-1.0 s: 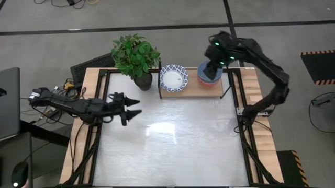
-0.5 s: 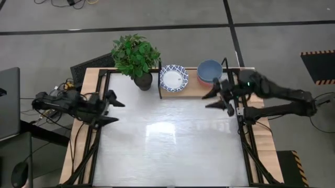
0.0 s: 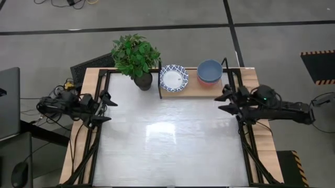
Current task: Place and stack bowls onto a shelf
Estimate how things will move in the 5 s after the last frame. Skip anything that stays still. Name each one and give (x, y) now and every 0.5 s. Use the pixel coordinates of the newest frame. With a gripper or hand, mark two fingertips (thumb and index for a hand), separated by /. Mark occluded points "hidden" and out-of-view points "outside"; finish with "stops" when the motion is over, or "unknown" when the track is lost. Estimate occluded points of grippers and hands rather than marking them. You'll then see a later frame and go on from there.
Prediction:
human hand: outside outside outside outside outside (12, 180)/(24, 170) (12, 177)/(22, 168) (11, 175)/(21, 166) stops
robot's left gripper: (118, 105)/(112, 118) (129, 113)/(124, 124) (131, 110)/(128, 121) (132, 111)/(130, 121) stops
robot's right gripper: (217, 106)/(214, 99) (214, 112)/(211, 105) (211, 114)/(209, 107) (209, 116)/(208, 109) stops

